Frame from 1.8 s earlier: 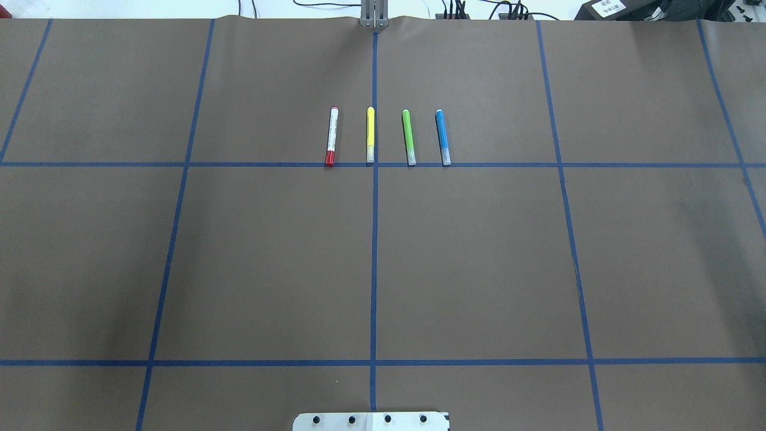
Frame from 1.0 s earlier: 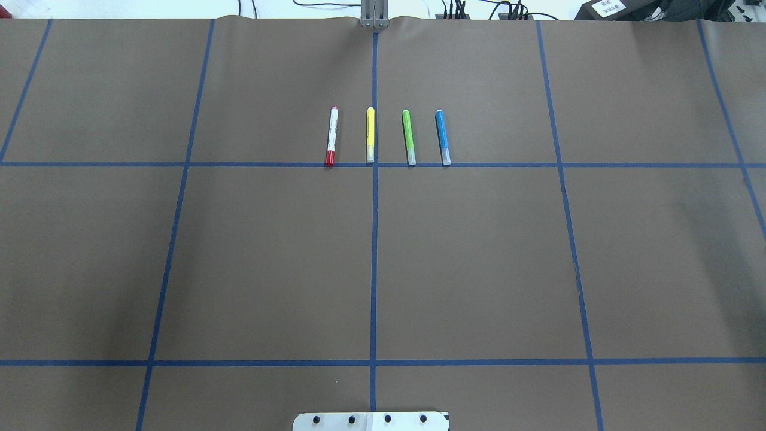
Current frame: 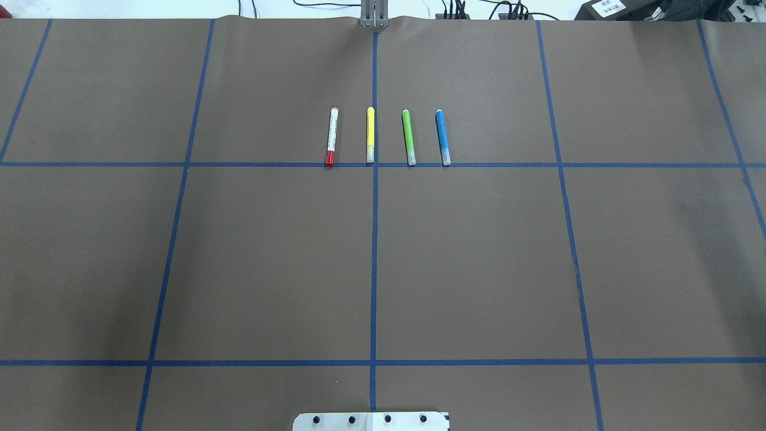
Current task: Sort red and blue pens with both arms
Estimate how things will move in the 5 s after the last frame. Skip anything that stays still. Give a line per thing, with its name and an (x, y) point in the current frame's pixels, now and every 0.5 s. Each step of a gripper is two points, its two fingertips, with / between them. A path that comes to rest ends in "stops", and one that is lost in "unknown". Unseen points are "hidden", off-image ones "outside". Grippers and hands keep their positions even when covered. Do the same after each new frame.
robot's left gripper: outside outside outside outside outside outside outside/(45, 102) (118, 75)/(160, 83) (226, 89)/(269, 97) (280, 121)/(323, 124) (300, 128)/(339, 129)
robot's right gripper: outside outside outside outside outside outside (740, 126)/outside (652, 123)/(697, 118) (585, 124)/(629, 123) (555, 129)/(600, 127) (548, 131)/(592, 128)

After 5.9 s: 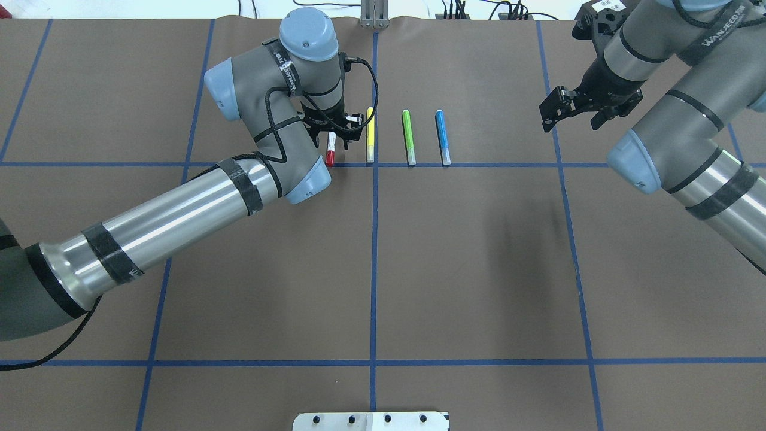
white pen with red cap: (332, 136) (332, 136) (332, 136) (332, 136) (330, 127) (322, 103) (275, 80) (224, 74) (204, 66) stops
robot's left gripper: (319, 146)/(347, 147) (323, 149)/(344, 150) (326, 151)/(342, 152) (328, 152)/(341, 153) (331, 151)/(339, 151) (320, 120)/(328, 120) (272, 98)/(280, 97) (221, 93)/(228, 92) (203, 86)/(211, 85) stops
robot's right gripper: (546, 129)/(590, 127) (547, 130)/(591, 128) (548, 131)/(592, 129) (549, 130)/(593, 128) (550, 129)/(594, 128) (547, 118)/(591, 118) (506, 100)/(548, 101) (455, 107)/(496, 108) (438, 127)/(472, 127) (439, 143)/(466, 141) (435, 149)/(457, 146)

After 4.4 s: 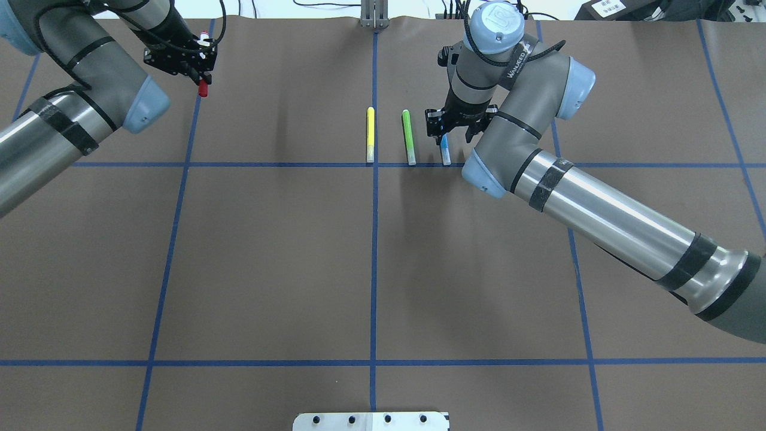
white pen with red cap: (203, 65) (206, 66) (206, 65) (207, 65) (207, 64) (207, 63) (170, 57) (122, 50) (87, 46) hidden hidden
blue pen: (443, 138) (443, 138) (443, 138) (444, 138) (444, 136) (443, 132) (496, 116) (565, 98) (637, 92) (713, 118) (762, 134)
robot's left gripper: (203, 85)/(211, 84) (205, 85)/(213, 84) (206, 86)/(214, 85) (206, 85)/(214, 84) (206, 83)/(214, 82) (206, 82)/(214, 81) (202, 80)/(210, 79) (141, 71)/(150, 70) (63, 70)/(72, 70) outside outside
robot's right gripper: (438, 141)/(467, 139) (435, 148)/(458, 145) (435, 151)/(456, 149) (439, 152)/(457, 150) (439, 152)/(454, 150) (441, 149)/(447, 148) (445, 123)/(453, 122) (528, 108)/(536, 106) (645, 112)/(653, 109) (735, 145)/(743, 142) outside

